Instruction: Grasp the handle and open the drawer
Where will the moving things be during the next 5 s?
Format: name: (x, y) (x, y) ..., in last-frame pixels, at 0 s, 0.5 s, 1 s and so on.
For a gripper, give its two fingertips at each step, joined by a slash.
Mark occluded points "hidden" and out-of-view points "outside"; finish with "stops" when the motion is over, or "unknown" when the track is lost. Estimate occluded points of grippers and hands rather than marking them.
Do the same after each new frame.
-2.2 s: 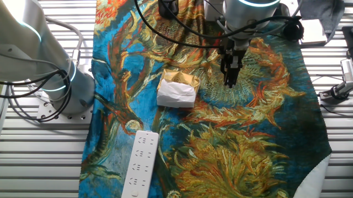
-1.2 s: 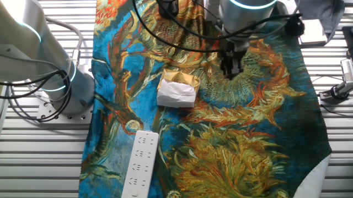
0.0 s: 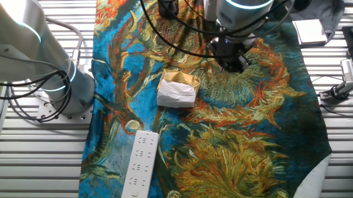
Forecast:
black two-finger gripper: (222, 70)/(240, 72) (234, 57)/(254, 59) (245, 44)/(268, 47) (248, 40)/(271, 43) (249, 38)/(272, 40) (249, 36)/(273, 38) (247, 33)/(272, 35) (246, 29)/(271, 31) (247, 24)/(271, 26) (247, 19)/(271, 21) (247, 12)/(271, 14)

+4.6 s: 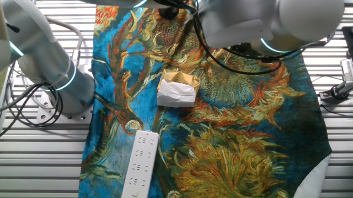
black two-finger gripper: (247, 19)/(271, 21) (247, 10)/(271, 13) (247, 6)/(272, 8) (248, 3)/(272, 6) (250, 6)/(274, 9) outside outside outside outside outside outside

